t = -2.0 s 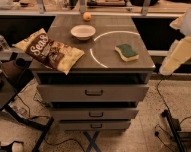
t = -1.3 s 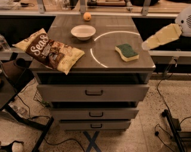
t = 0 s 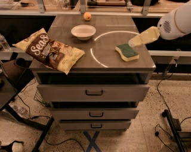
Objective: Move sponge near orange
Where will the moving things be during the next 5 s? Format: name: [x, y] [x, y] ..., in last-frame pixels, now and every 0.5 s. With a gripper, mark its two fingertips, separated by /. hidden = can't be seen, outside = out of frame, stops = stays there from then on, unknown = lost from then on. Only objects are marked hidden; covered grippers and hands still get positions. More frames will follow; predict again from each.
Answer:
green and yellow sponge: [127, 53] [127, 53] [127, 53] [127, 53] [127, 53] [126, 53] [123, 54] [121, 54] stops
robot gripper with yellow fingers: [131, 44]/[140, 42] [126, 47]/[137, 43] [121, 48]/[132, 43] [117, 52]/[129, 45] [114, 57]/[128, 48] [112, 60]/[128, 49] [112, 59]/[127, 49] [113, 59]/[125, 49] stops

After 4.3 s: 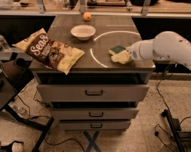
green and yellow sponge: [121, 55] [121, 55] [121, 55] [121, 54] [122, 53] [123, 51] [128, 48] [128, 47] [128, 48] [128, 50] [127, 51]
robot gripper with yellow fingers: [113, 59]/[125, 50] [113, 59]/[125, 50] [113, 59]/[125, 50] [113, 59]/[125, 49] [114, 57]/[126, 47] [116, 55]/[127, 46] [121, 52]/[132, 43] [122, 51]/[133, 43] [122, 50]/[132, 43] [121, 50]/[131, 43] [121, 50]/[130, 44]

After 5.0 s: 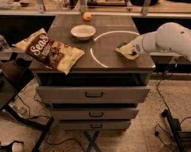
green and yellow sponge: [127, 51] [127, 49] [126, 48] [125, 45] [127, 39] [128, 33] [129, 26] [125, 26] [122, 26] [115, 26] [113, 25]
robot gripper with yellow fingers: [121, 50]/[130, 44] [120, 49]/[128, 42] [119, 47]/[127, 41] [118, 44]/[127, 38] [119, 37]/[127, 32] [120, 31]/[128, 26] [121, 25]/[129, 21] [118, 24]/[126, 21] [115, 24]/[123, 21] [109, 24]/[117, 21] [106, 24]/[114, 21]

